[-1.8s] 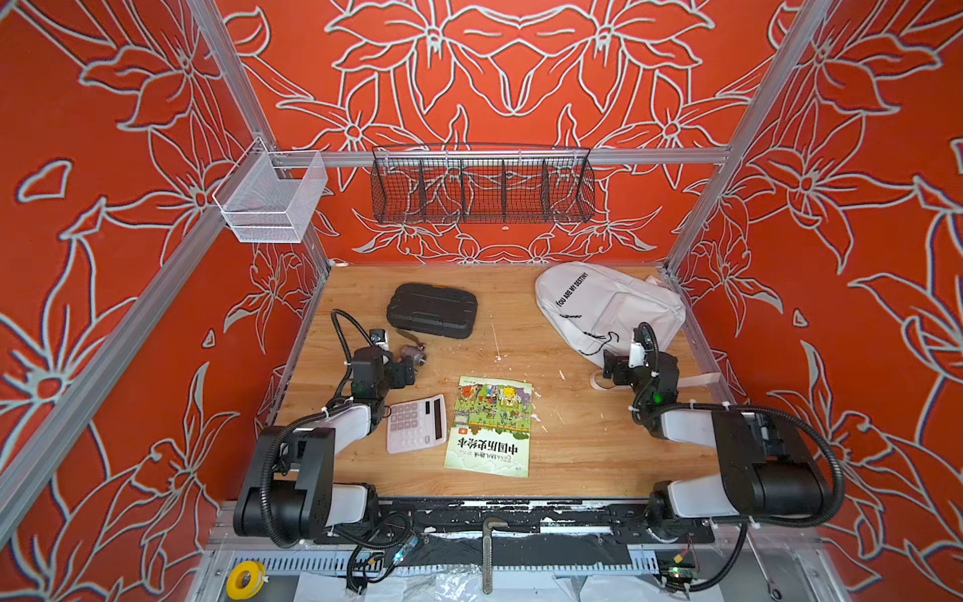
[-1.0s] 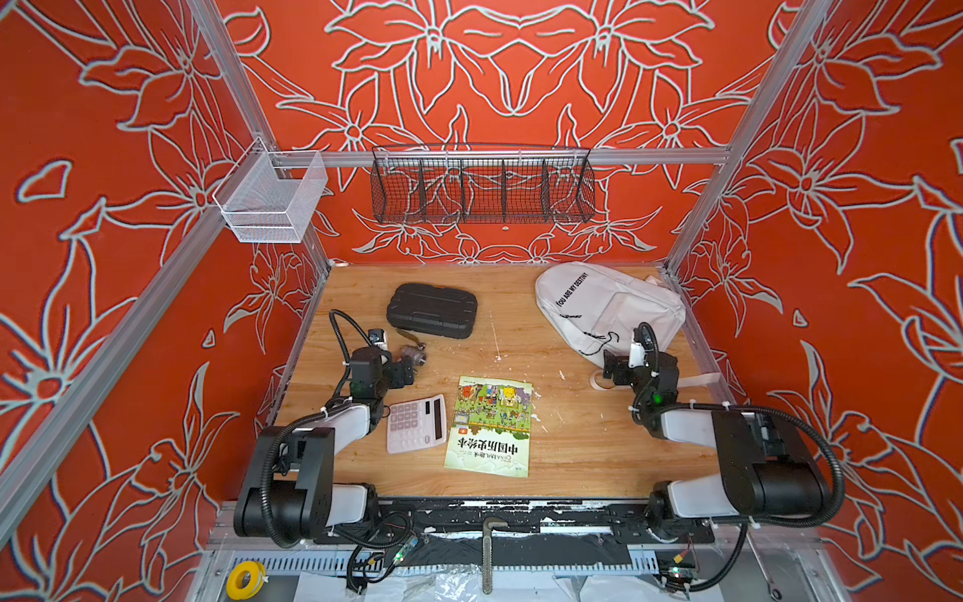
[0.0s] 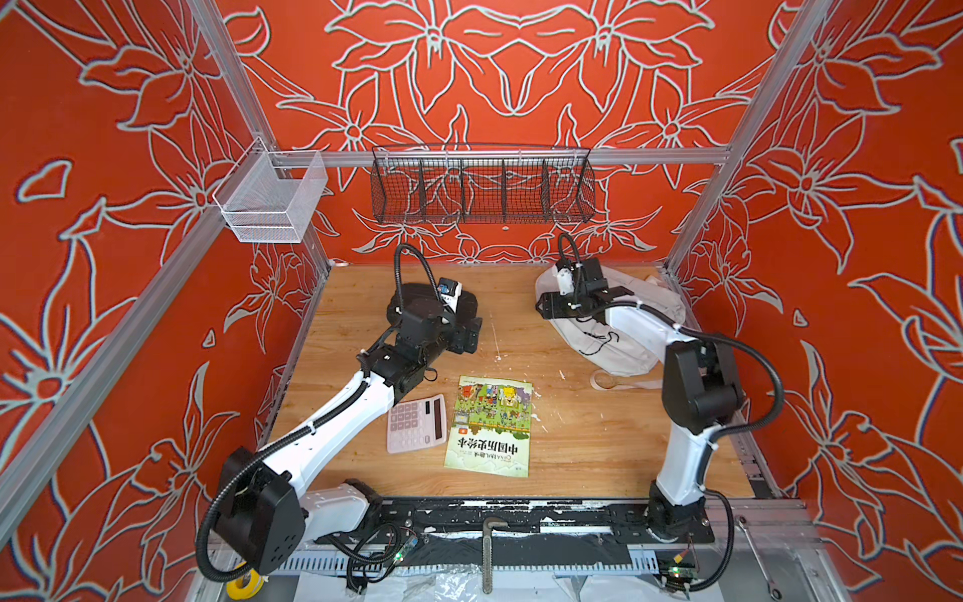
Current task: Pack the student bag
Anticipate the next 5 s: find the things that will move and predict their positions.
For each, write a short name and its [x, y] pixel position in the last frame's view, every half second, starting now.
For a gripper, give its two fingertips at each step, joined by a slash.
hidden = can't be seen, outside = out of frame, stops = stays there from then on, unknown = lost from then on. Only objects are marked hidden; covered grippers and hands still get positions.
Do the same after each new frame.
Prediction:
white backpack: [608, 316] [608, 316] [608, 316] [604, 329] [598, 345] [593, 361] stops
left gripper: [481, 321]/[474, 351] [491, 316]/[481, 345] [498, 312]/[487, 340] [507, 328]/[494, 353] [517, 348]/[502, 368] [528, 369]/[510, 384] [537, 385]/[518, 397] [535, 389]/[517, 398] [533, 391]/[516, 400] [536, 391]/[519, 400] [552, 382]/[531, 396]
right gripper: [537, 299]/[540, 316] [534, 299]/[538, 316] [531, 302]/[536, 320] [542, 321]/[546, 340] [555, 340]/[560, 360] [569, 360]/[573, 381] [591, 369]/[596, 390] [594, 369]/[598, 390] [593, 371]/[598, 392] [593, 374]/[596, 391] [593, 367]/[594, 379]

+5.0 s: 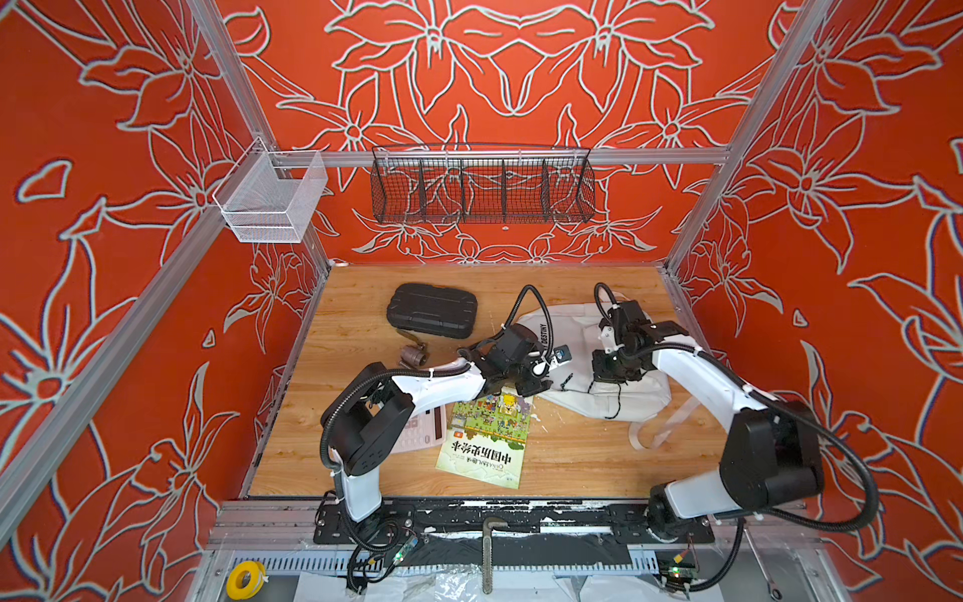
white backpack: [593, 360] [584, 351] [581, 349] [581, 349] [582, 351] [586, 342] [586, 327] [559, 339] [548, 346] [542, 349] [534, 352]
left gripper: [552, 382]/[531, 396] [573, 378]/[548, 394] [581, 367]/[551, 387] [577, 362]/[556, 382] [575, 361]/[561, 375] [576, 337]/[566, 347] [584, 321]/[576, 328] [587, 319]/[579, 326] [587, 325]/[579, 332] [587, 333]/[579, 339] [563, 337]/[557, 345]
right gripper: [593, 367]/[594, 379] [581, 354]/[582, 361] [576, 351]/[578, 358] [578, 349]/[579, 358] [582, 370]/[599, 391] [582, 397]/[604, 415] [587, 393]/[605, 408] [596, 347]/[595, 388] [592, 340]/[591, 381] [585, 345]/[588, 378] [573, 339]/[585, 370]

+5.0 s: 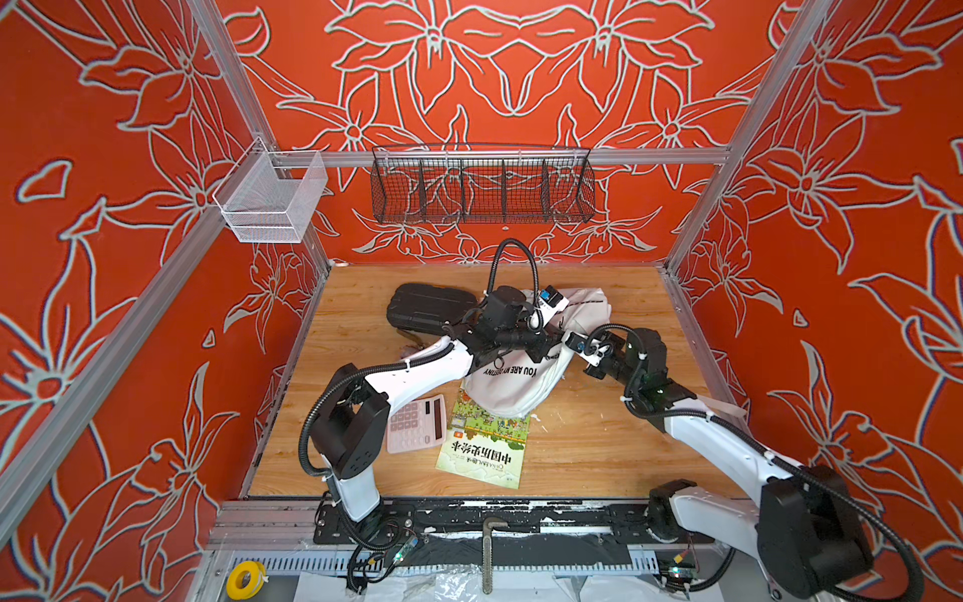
white backpack: [534, 352] [539, 343] [540, 340] [540, 343] [528, 356] [515, 369] [512, 369] [512, 366] [515, 361] [521, 355] [528, 351]
left gripper: [563, 337]/[557, 345] [573, 327]/[567, 334] [570, 337]/[564, 343] [574, 333]/[568, 339] [554, 359]/[547, 366] [532, 391]/[526, 397] [525, 398]/[519, 404] [522, 399]/[516, 405] [517, 394]/[511, 401] [508, 393]/[502, 400] [502, 390]/[496, 399]
right gripper: [573, 339]/[585, 370] [582, 333]/[590, 363] [588, 331]/[593, 361] [592, 340]/[599, 366] [584, 361]/[591, 377] [559, 385]/[564, 395] [546, 394]/[551, 403] [536, 399]/[542, 408] [533, 388]/[539, 397] [535, 377]/[540, 386] [547, 375]/[551, 384]

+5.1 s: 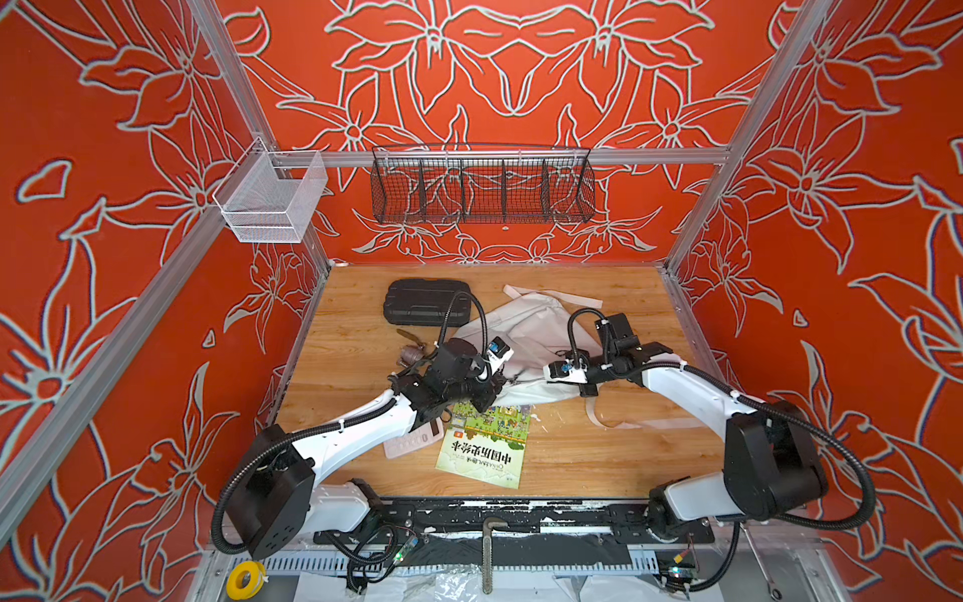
white backpack: [530, 351] [546, 351] [549, 349] [552, 348] [552, 348] [548, 348] stops
left gripper: [501, 390]/[495, 399] [502, 373]/[495, 384] [509, 369]/[500, 381] [516, 368]/[506, 381] [510, 358]/[500, 370] [501, 364]/[492, 373] [510, 378]/[501, 384] [518, 387]/[510, 393] [529, 373]/[521, 381] [521, 378]/[513, 385] [517, 379]/[509, 387]
right gripper: [549, 375]/[554, 384] [561, 375]/[566, 385] [538, 377]/[543, 388] [529, 378]/[535, 388] [532, 382]/[538, 393] [537, 385]/[543, 397] [531, 388]/[537, 402] [527, 390]/[534, 402] stops

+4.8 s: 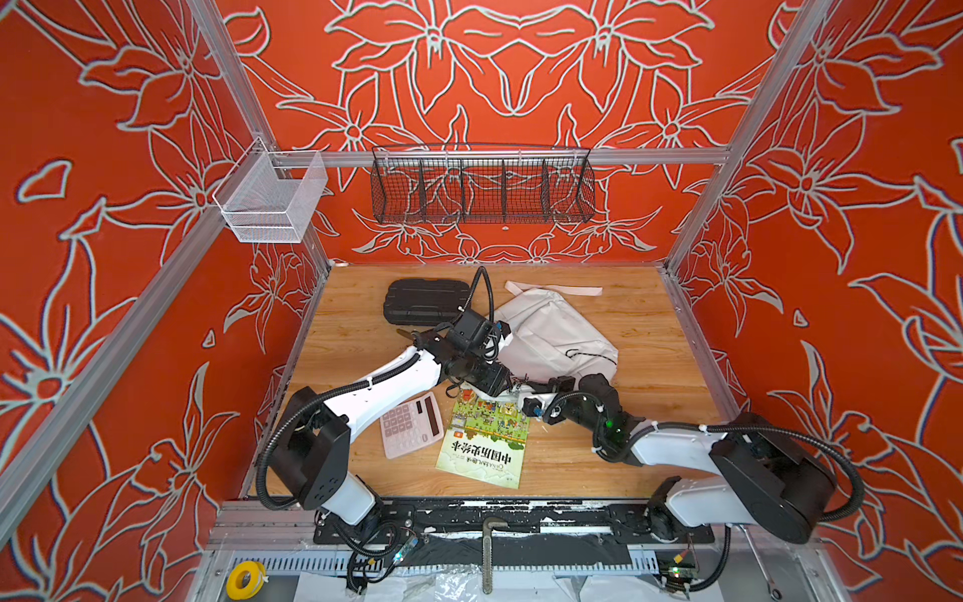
left gripper: [516, 381]/[509, 388] [517, 378]/[510, 386] [516, 380]/[510, 389] [518, 379]/[511, 389] [521, 378]/[513, 388] [512, 358]/[506, 369] [500, 355]/[497, 364] [503, 357]/[500, 366] [510, 366]/[507, 375] [506, 372]/[503, 381] [501, 375]/[498, 385]
right gripper: [524, 384]/[530, 396] [524, 384]/[530, 396] [524, 384]/[530, 396] [526, 383]/[531, 395] [528, 382]/[533, 394] [540, 375]/[543, 391] [542, 379]/[548, 393] [533, 373]/[540, 387] [521, 363]/[533, 384] [516, 373]/[528, 388] [512, 385]/[522, 396]

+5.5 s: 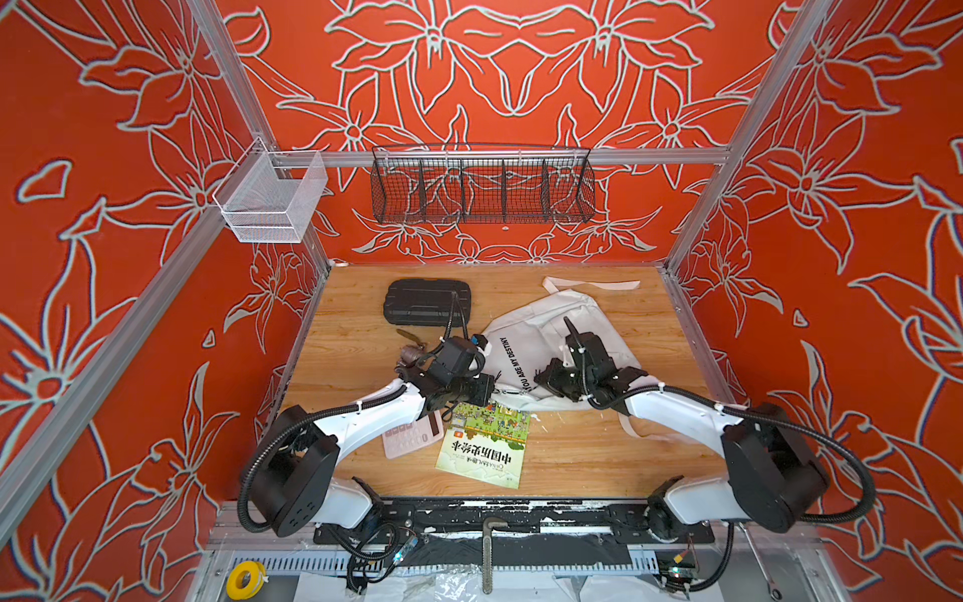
left gripper: [495, 384]/[492, 394] [486, 379]/[483, 388] [477, 372]/[474, 381] [484, 360]/[481, 368] [495, 345]/[492, 353] [493, 334]/[490, 341] [491, 322]/[488, 328] [502, 320]/[499, 326] [520, 323]/[517, 329] [527, 319]/[524, 325] [527, 319]/[524, 325]
right gripper: [536, 376]/[540, 384] [551, 375]/[554, 384] [575, 383]/[577, 392] [567, 379]/[576, 393] [547, 374]/[566, 396] [559, 371]/[575, 397] [571, 367]/[583, 398] [568, 366]/[581, 396] [555, 366]/[572, 392] [550, 355]/[569, 384] [548, 348]/[566, 379]

